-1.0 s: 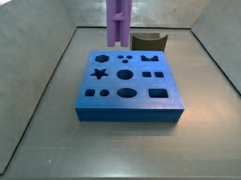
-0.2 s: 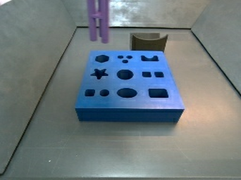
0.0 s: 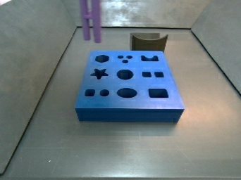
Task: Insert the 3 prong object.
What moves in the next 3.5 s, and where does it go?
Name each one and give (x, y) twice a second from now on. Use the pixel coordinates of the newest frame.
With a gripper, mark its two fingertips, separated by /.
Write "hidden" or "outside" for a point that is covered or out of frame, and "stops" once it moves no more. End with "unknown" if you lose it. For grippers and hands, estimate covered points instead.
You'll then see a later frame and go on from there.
purple three-prong peg: (90, 3) (86, 12) (99, 17) (113, 21) (124, 27) (129, 30) (127, 33) (124, 42)
robot gripper: outside outside (107, 7)/(92, 1) (119, 12)/(106, 6) (131, 20)/(119, 14) (135, 23)/(123, 16) (133, 27)/(121, 20) (130, 37)/(119, 30)

